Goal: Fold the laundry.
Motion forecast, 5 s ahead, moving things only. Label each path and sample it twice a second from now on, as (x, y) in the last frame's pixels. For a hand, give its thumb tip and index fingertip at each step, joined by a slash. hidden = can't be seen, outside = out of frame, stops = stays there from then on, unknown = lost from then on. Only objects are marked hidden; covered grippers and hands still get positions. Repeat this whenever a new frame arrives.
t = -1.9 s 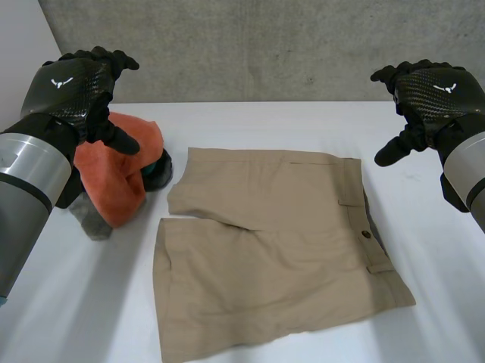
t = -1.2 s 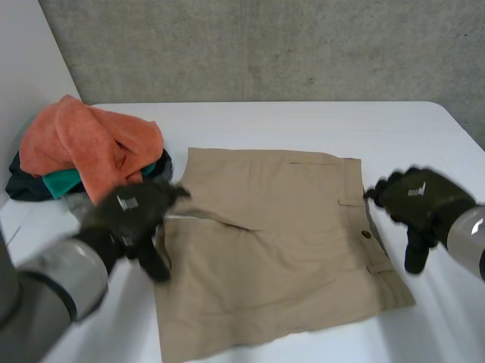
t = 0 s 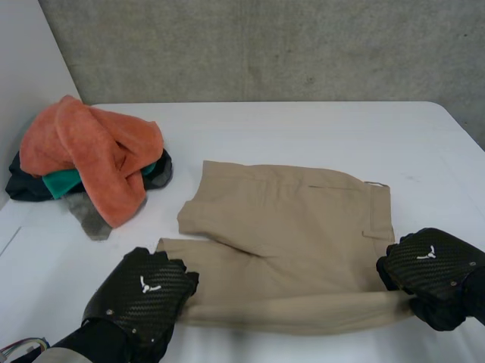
khaki shorts: (288, 250) (289, 208) (286, 210) (295, 212) (294, 217) (279, 225) (265, 233) (266, 230) (303, 206) (436, 151) (450, 157)
left robot hand: (182, 306)/(196, 278) (206, 145)/(214, 117) (202, 175)/(220, 112) (192, 191)/(210, 119) (194, 206)/(212, 129) (213, 219)/(232, 145) (233, 232)/(252, 161) (268, 202)/(320, 119) (271, 201)/(327, 115) (275, 189)/(333, 98) (257, 185)/(309, 99)
right robot hand: (413, 306)/(385, 276) (374, 192)/(354, 165) (378, 229)/(354, 170) (324, 216)/(303, 173) (299, 211)/(280, 172) (317, 217)/(298, 166) (334, 224)/(315, 161) (316, 259)/(301, 200) (347, 203)/(339, 179) (480, 170)/(465, 145) outside

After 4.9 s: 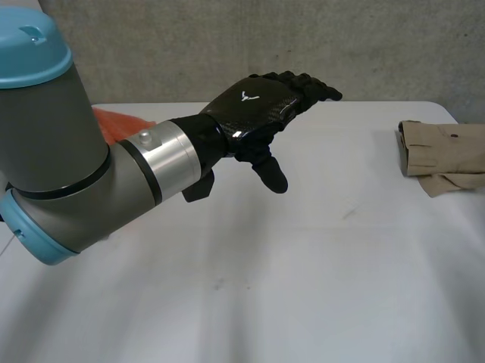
orange towel: (94, 153) (95, 154) (125, 138) (211, 152) (277, 204) (284, 186) (291, 168) (295, 166) (294, 189) (292, 211) (293, 212)
green cloth: hidden hidden (96, 162) (97, 154) (95, 150) stops
left robot hand: (282, 190)/(340, 97) (158, 163)/(185, 108) (127, 108)/(136, 77) (229, 111)/(246, 64) (269, 196)/(294, 131) (234, 178)/(255, 129) (199, 160)/(216, 126) (187, 171)/(203, 139) (209, 224)/(229, 175) (231, 277)/(255, 211) (232, 266)/(246, 218)
right robot hand: outside outside (390, 210)/(363, 142) (387, 204)/(379, 133) (373, 210)/(367, 150) (383, 178)/(374, 129) (394, 146)/(382, 107) (393, 148)/(379, 112) (376, 201)/(359, 156) (358, 253)/(339, 201) (350, 256)/(333, 200)

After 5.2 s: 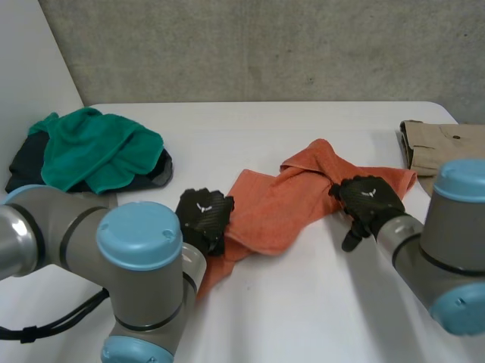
orange towel: (294, 209) (269, 172) (261, 193) (254, 214) (252, 214) (239, 198) (279, 126) (283, 92) (282, 147) (294, 207) (313, 134)
left robot hand: (221, 248)/(228, 216) (191, 147)/(195, 121) (183, 166)/(188, 138) (174, 185)/(180, 155) (171, 181)/(176, 153) (135, 151)/(139, 125) (124, 76)/(130, 61) (133, 64)/(140, 51) (151, 170)/(161, 144) (153, 206)/(167, 183) (161, 193)/(172, 170)
right robot hand: (346, 248)/(331, 192) (333, 192)/(326, 166) (351, 197)/(344, 157) (369, 203)/(361, 147) (351, 246)/(348, 199) (388, 151)/(384, 129) (483, 83)/(481, 49) outside (417, 150)/(404, 122) (433, 206)/(412, 181) (433, 200)/(415, 176)

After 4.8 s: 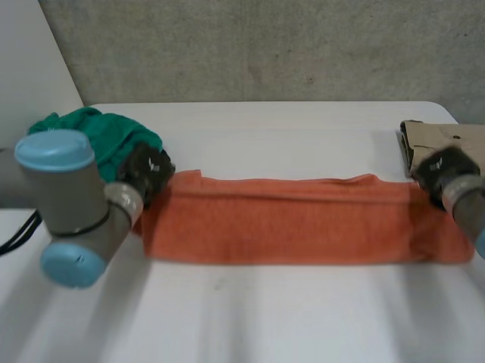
orange towel: (299, 222) (333, 4) (280, 168) (286, 130) (291, 92) (298, 70) (299, 130) (299, 210) (295, 202) (290, 96) (291, 131)
left robot hand: (161, 193)/(172, 170) outside (158, 180)/(167, 150) (142, 107)/(151, 82) (126, 34)/(136, 14) (126, 67)/(137, 39) (133, 133)/(146, 106) (142, 200)/(156, 176) (151, 167)/(163, 143) (135, 83)/(145, 54) (127, 169)/(139, 142)
right robot hand: (433, 200)/(415, 176) outside (423, 190)/(405, 162) outside outside (455, 62)/(449, 26) (462, 120)/(449, 86) (472, 192)/(450, 161) (456, 166)/(440, 138) (461, 78)/(455, 48) (478, 138)/(474, 105)

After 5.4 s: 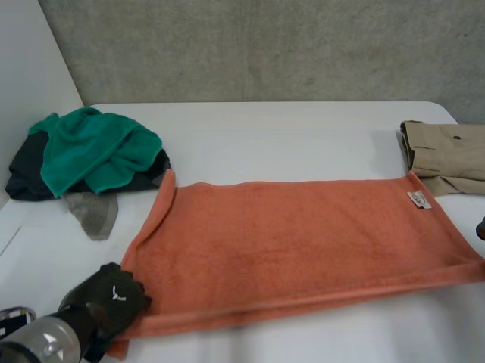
orange towel: (296, 248) (294, 201) (306, 105) (301, 136) (290, 194) (286, 200) (286, 200) (286, 200) (285, 183) (282, 155) (269, 141)
green cloth: (95, 150) (95, 150) (95, 150) (95, 150) (92, 146) (87, 140) (45, 114) (66, 135) (74, 151) stops
black garment: (88, 168) (88, 168) (88, 168) (88, 168) (86, 167) (82, 166) (57, 161) (61, 165) stops
grey sock: (92, 213) hidden (92, 213) (92, 213) (92, 211) (91, 209) (70, 207) hidden hidden (65, 213) (65, 213)
left robot hand: (135, 321)/(148, 301) (151, 193)/(162, 170) (170, 89)/(179, 60) (211, 162)/(229, 125) (198, 207)/(214, 173) (138, 161)/(142, 141) (95, 136)/(99, 109) (154, 212)/(166, 164) (156, 218)/(170, 167) (101, 140)/(111, 102) (107, 59)/(116, 33)
right robot hand: (483, 265)/(479, 231) (467, 165)/(458, 132) (448, 88)/(437, 51) (434, 135)/(420, 98) (431, 189)/(416, 157) (433, 203)/(418, 172) (432, 205)/(418, 173) (435, 204)/(419, 172) outside outside outside

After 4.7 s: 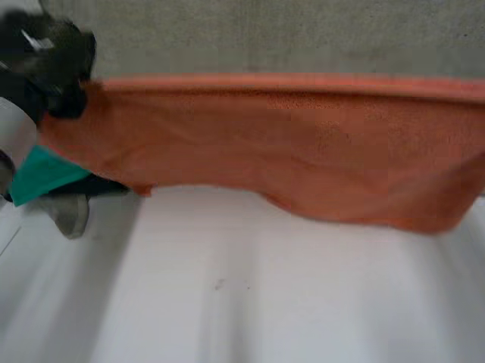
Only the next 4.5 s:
orange towel: (280, 144) (261, 140) (201, 144) (208, 144) (280, 132) (287, 172) (294, 211) (293, 219) (284, 178) (275, 127)
left robot hand: (79, 108)/(88, 76) (125, 26)/(135, 4) (124, 61)/(132, 32) (140, 113)/(171, 45) (127, 132)/(148, 79) (138, 160)/(158, 114) (149, 187)/(169, 148) (144, 186)/(165, 147) (131, 133)/(148, 96) (117, 69)/(129, 35)
right robot hand: outside outside (420, 136)/(407, 77) (271, 180)/(249, 125) (368, 104)/(344, 68) (381, 187)/(365, 139) (393, 269)/(386, 209) (383, 268)/(379, 237) (412, 174)/(408, 148) (451, 62)/(448, 32)

